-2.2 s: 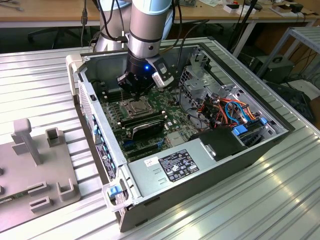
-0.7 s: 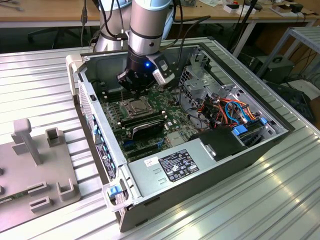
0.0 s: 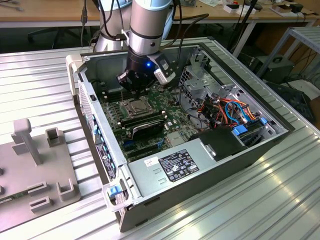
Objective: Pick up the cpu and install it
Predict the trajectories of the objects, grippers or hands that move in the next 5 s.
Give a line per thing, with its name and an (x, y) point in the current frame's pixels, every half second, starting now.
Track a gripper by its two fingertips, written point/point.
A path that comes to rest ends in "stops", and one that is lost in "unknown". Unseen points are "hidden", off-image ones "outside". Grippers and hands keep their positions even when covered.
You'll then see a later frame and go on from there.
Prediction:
gripper: (137, 96)/(136, 96) (137, 96)/(136, 96) (137, 96)/(136, 97) (135, 97)/(134, 97) (132, 97)/(132, 98) (129, 98)/(129, 98) (127, 99)/(127, 99) (124, 99)/(124, 99) (122, 100)/(122, 100) stops

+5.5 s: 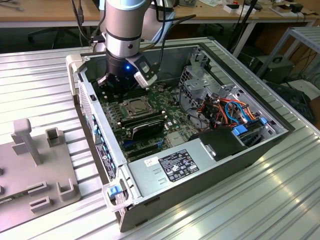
gripper: (120, 100)/(120, 100) (120, 100)/(120, 100) (120, 99)/(120, 99) (120, 97)/(120, 98) (120, 97)/(120, 97) (120, 96)/(120, 96) (120, 93)/(120, 93) (119, 90)/(119, 90) (119, 90)/(119, 90) (120, 90)/(120, 90) (122, 89)/(122, 89)

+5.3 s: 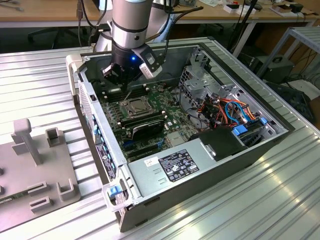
gripper: (124, 89)/(124, 89) (128, 88)/(128, 88) (131, 88)/(130, 88) stops

